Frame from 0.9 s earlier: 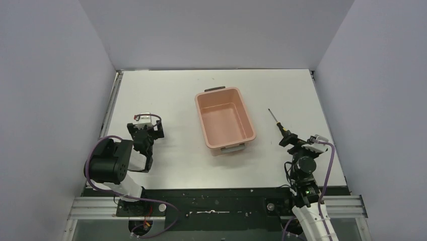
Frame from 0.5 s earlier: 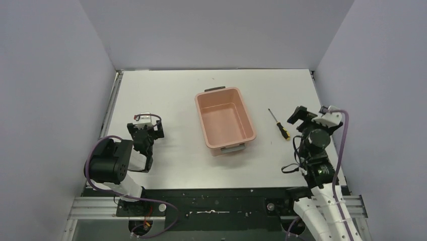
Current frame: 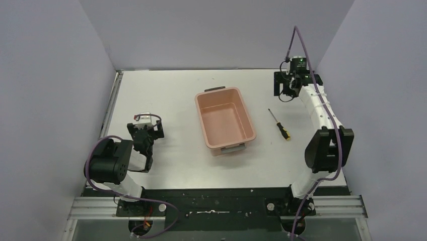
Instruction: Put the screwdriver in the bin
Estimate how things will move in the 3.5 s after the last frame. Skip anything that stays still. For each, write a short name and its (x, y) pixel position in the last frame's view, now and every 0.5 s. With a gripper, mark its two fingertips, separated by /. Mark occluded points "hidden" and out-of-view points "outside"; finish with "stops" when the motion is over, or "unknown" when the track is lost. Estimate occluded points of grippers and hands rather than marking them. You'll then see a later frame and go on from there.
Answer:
black and yellow screwdriver: (280, 125) (281, 119) (282, 110) (258, 102) (235, 120) (222, 130) stops
right gripper: (276, 95)/(294, 95) (278, 107)/(293, 107) (280, 104)/(288, 104) (256, 99)/(260, 99) (235, 124)/(240, 123) (219, 132)/(231, 130) (227, 118)/(246, 118) (253, 114)/(270, 115)

